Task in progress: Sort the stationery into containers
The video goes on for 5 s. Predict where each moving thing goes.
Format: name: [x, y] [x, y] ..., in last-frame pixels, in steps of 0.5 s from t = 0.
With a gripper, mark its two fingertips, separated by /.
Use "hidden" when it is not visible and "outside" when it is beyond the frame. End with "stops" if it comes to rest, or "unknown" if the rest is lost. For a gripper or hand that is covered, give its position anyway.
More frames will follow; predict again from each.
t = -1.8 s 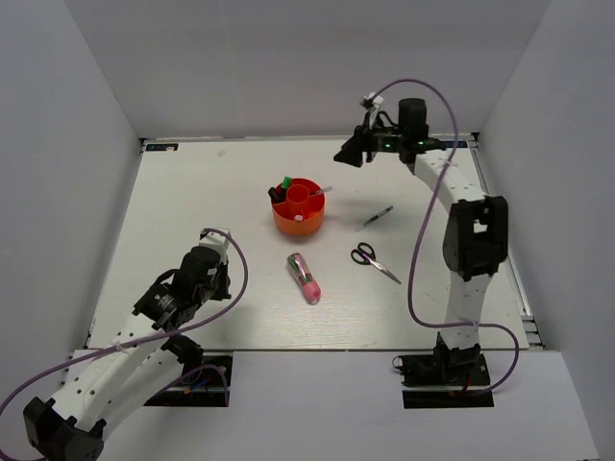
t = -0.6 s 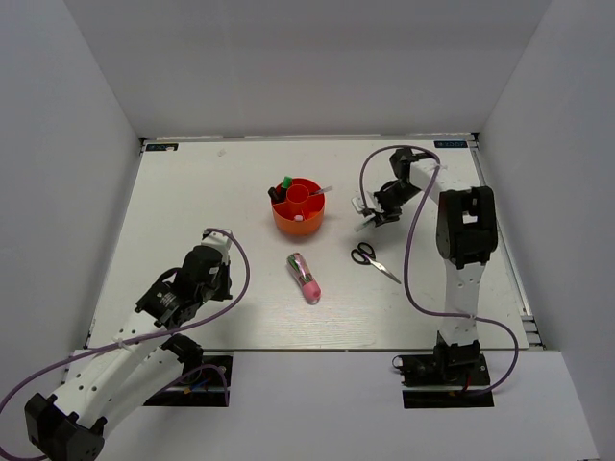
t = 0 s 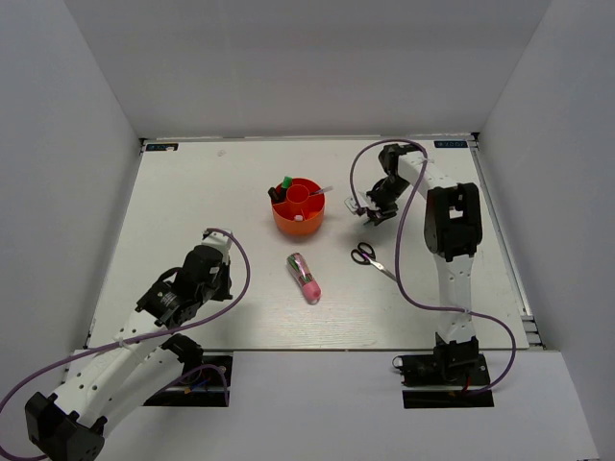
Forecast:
dark pen with clear cap: [377, 219] [378, 222] [366, 203] [335, 170] [301, 157] [294, 161] [298, 171] [303, 176] [304, 178] [306, 182] [305, 185]
robot's right gripper: [374, 226]/[368, 218] [377, 229]/[377, 229] [368, 228]/[368, 228] [328, 149]/[328, 149] [294, 148]/[294, 148] [293, 157]/[293, 157] [296, 168]/[296, 168] [300, 172]/[300, 172] [300, 174]/[300, 174] [304, 178]/[304, 175] [308, 174]/[308, 169]

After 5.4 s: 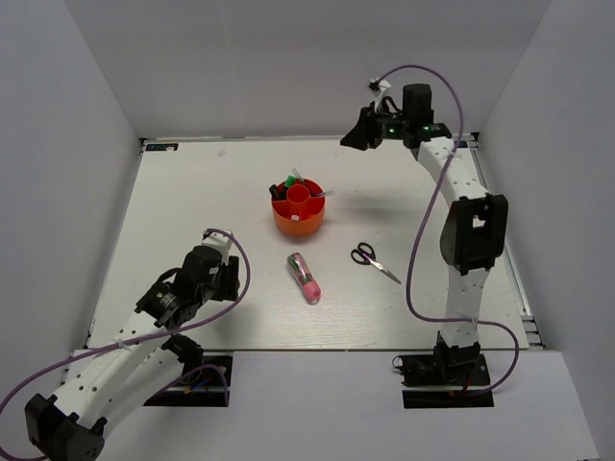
robot's left gripper: [220, 280]/[238, 283] [233, 281]/[235, 281] [224, 280]/[243, 282] stops
robot's right gripper: [341, 142]/[345, 139] [376, 219]/[391, 217] [386, 239]/[387, 239] [373, 242]/[379, 238] [371, 245]/[376, 241] [368, 248]/[373, 244] [368, 246]/[373, 242] stops

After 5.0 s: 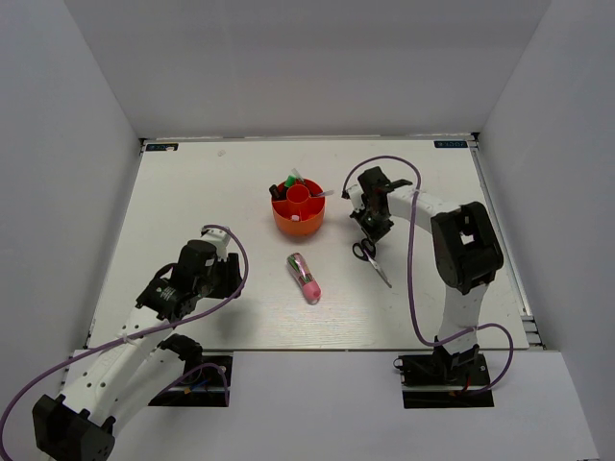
black-handled scissors: [371, 261] [371, 263] [371, 262] [368, 247] [353, 210] [329, 188] [309, 174] [295, 168] [287, 165] [288, 168] [304, 167]
robot's right gripper: [372, 244]/[372, 244] [371, 245]/[371, 245] [372, 247]/[372, 247] [369, 225]/[369, 225] [357, 191]/[357, 191] [329, 168]/[329, 168] [310, 153]/[310, 153] [295, 144]/[295, 144] [286, 144]/[286, 144] [288, 146]/[288, 146] [309, 146]/[309, 146]

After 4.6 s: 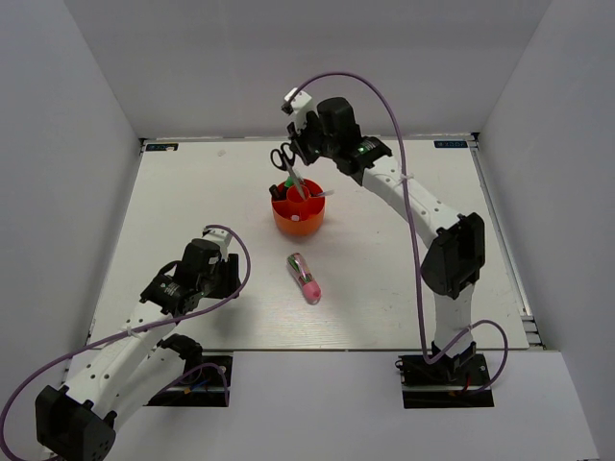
black-handled scissors: [288, 169] [307, 167] [307, 164] [307, 177] [312, 175] [312, 177] [312, 178] [313, 177] [314, 186] [312, 185] [311, 190]
robot's right gripper: [292, 147]/[292, 147] [313, 147]/[313, 147] [312, 143]/[312, 143] [314, 157]/[314, 157] [319, 154]/[319, 154] [319, 157]/[319, 157] [319, 157]/[319, 157] [320, 156]/[320, 156] [321, 171]/[321, 171] [319, 165]/[319, 165] [319, 172]/[320, 171]

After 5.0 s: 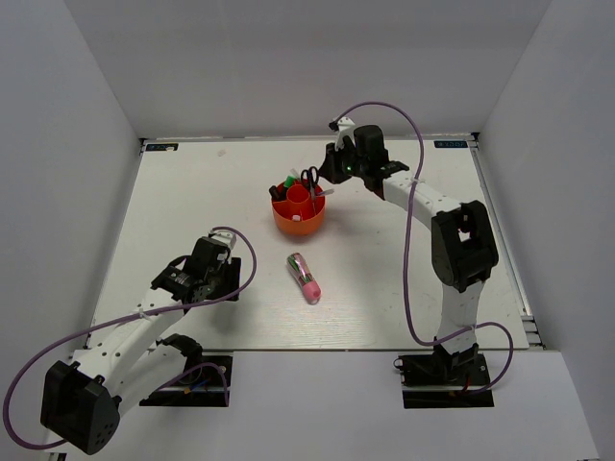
pink-capped tube of pens: [304, 279] [304, 279] [304, 279] [304, 279] [304, 279] [305, 279] [304, 281] [303, 263] [302, 227] hidden hidden
robot's left gripper: [219, 289]/[238, 291] [219, 290]/[238, 291] [245, 289]/[245, 289] [269, 270]/[292, 261] [281, 263]/[302, 251] [284, 271]/[304, 258] [289, 273]/[304, 264] [286, 273]/[303, 267] [290, 205]/[310, 204] [291, 148]/[312, 152] [276, 139]/[295, 141]
robot's right gripper: [319, 172]/[320, 171] [316, 173]/[325, 169] [346, 174]/[346, 174] [367, 244]/[373, 242] [385, 238]/[386, 237] [389, 235]/[390, 234] [391, 235]/[393, 235] [386, 235]/[398, 232] [386, 235]/[397, 233] [391, 236]/[391, 236] [391, 237]/[391, 237]

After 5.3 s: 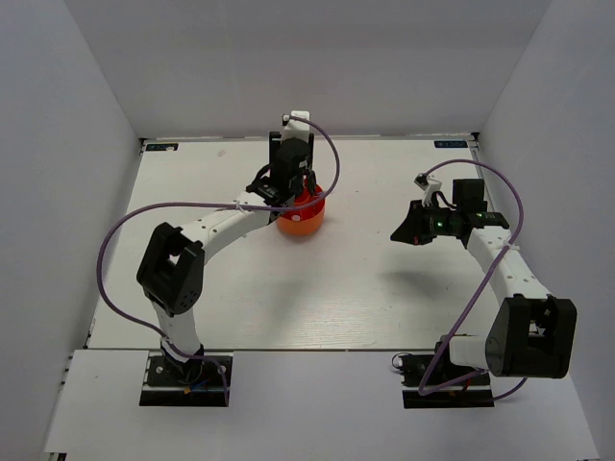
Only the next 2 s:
robot's left gripper: [281, 147]/[300, 148] [285, 160]/[303, 160] [285, 171]/[302, 170] [280, 170]/[303, 170] [279, 165]/[295, 167]
robot's right gripper: [391, 236]/[391, 236] [395, 234]/[395, 234] [395, 234]/[395, 234] [394, 235]/[397, 234] [388, 236]/[406, 233]

